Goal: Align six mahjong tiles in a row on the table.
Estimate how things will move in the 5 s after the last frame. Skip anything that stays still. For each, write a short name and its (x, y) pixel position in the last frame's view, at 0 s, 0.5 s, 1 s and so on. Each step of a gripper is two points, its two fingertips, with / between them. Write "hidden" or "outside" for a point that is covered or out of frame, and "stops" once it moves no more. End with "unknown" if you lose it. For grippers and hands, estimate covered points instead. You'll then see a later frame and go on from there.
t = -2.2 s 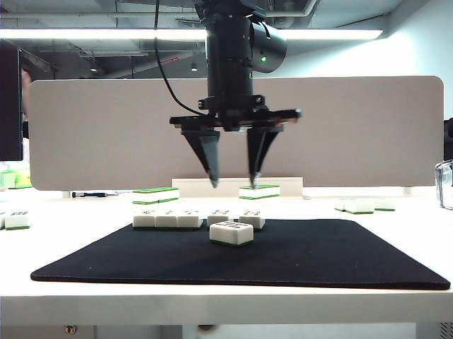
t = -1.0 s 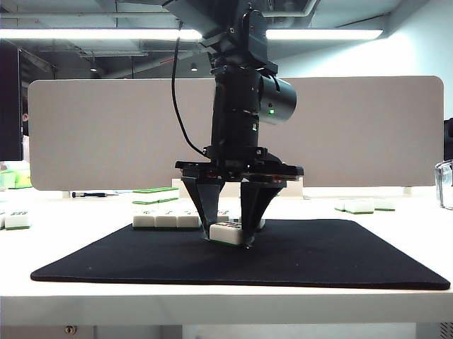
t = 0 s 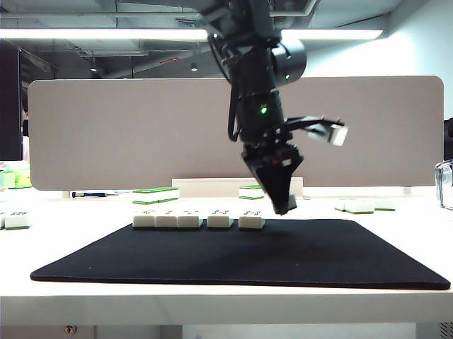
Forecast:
white and green mahjong tile: (282, 203) (282, 215) (285, 221) (283, 220) (282, 220) (278, 219) (264, 218) (262, 218) (255, 219) stops
white and green mahjong tile: (251, 220) (251, 220) (251, 220) (251, 220) (251, 220) (250, 220) (242, 220) (241, 220) (233, 220) (228, 220) (229, 219)
white and green mahjong tile: (220, 219) (220, 219) (220, 219) (220, 219) (220, 219) (220, 219) (219, 219) (217, 219) (209, 219) (205, 219) (205, 219)
robot's left gripper: (277, 201)/(284, 210) (278, 216)/(283, 224) (277, 211)/(286, 225) (309, 178)/(323, 190) (316, 207)/(318, 209) (297, 220)/(299, 221) (294, 219)/(296, 220) (278, 216)/(281, 218) (272, 224)/(274, 225) (251, 232)/(253, 233) (222, 226)/(224, 228)

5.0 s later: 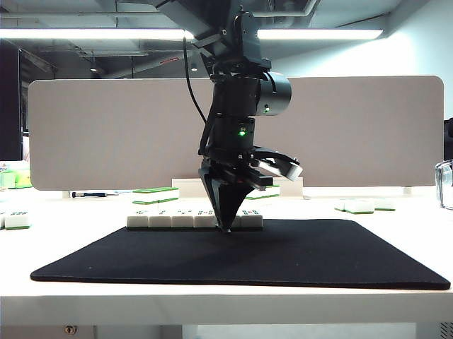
robot's left gripper: (223, 226)/(224, 228) (220, 215)/(221, 217) (208, 113)/(210, 114) (178, 18)/(181, 18) (174, 6)/(177, 7) (169, 6)/(172, 6) (94, 11)/(98, 11) (1, 55)/(6, 55) outside outside outside

